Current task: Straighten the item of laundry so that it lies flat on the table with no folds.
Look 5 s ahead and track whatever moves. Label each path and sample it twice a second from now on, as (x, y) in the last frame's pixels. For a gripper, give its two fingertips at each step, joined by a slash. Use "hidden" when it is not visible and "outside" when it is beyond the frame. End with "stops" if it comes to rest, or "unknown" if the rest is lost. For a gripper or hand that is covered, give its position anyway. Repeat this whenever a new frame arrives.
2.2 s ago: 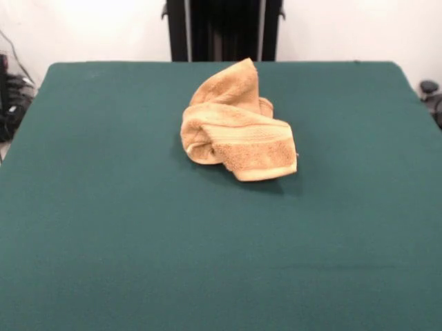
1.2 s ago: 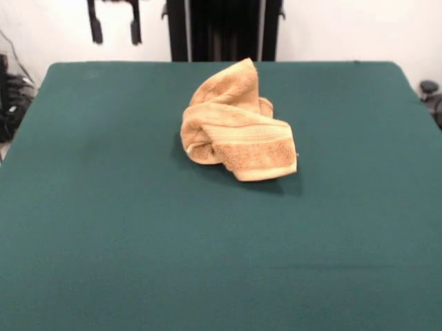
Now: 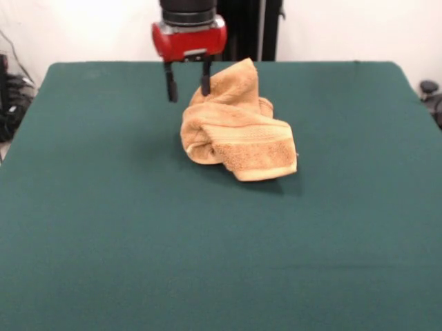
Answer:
orange towel: (237, 127) (237, 127) (238, 128) (242, 132) (244, 134) (244, 136) (242, 137) (239, 138) (233, 140) stops
gripper: (207, 95)/(184, 100) (210, 93)/(186, 97) (240, 119)/(217, 124) (267, 139)/(247, 145) (266, 151)/(245, 156) (266, 157)/(244, 162) (265, 163)/(242, 168) (261, 166)/(238, 170) (245, 173)/(221, 178) stops

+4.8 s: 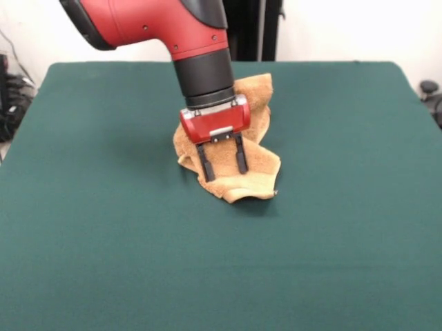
gripper: (244, 173)/(219, 180) (244, 174)/(220, 181) (253, 177)/(228, 181) (240, 164)/(214, 165) (206, 138)/(176, 136) (200, 144)/(171, 142) (179, 137)/(150, 135) (168, 127)/(136, 123) (192, 125)/(161, 121) (225, 124)/(196, 121) (282, 120)/(258, 119)

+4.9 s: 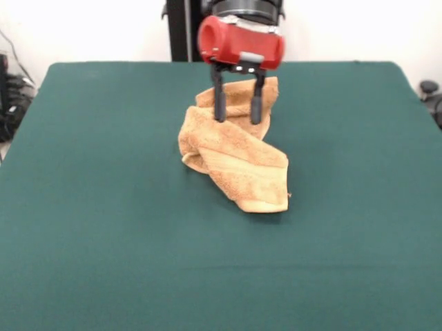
gripper: (256, 122)/(230, 121) (307, 119)/(286, 119) (287, 143)/(266, 148) (273, 150)/(254, 158) (289, 152)/(272, 162) (325, 153)/(309, 165) (331, 139)/(317, 154) (317, 122)/(306, 137) (308, 110)/(298, 125) (282, 107)/(270, 121) (265, 106)/(252, 118)

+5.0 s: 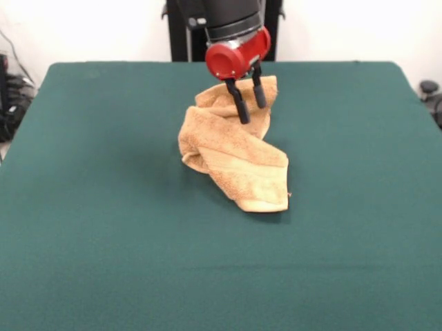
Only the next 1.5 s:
gripper: (267, 106)/(255, 118) (262, 113)/(249, 125) (262, 125)/(247, 139) (276, 127)/(262, 141)

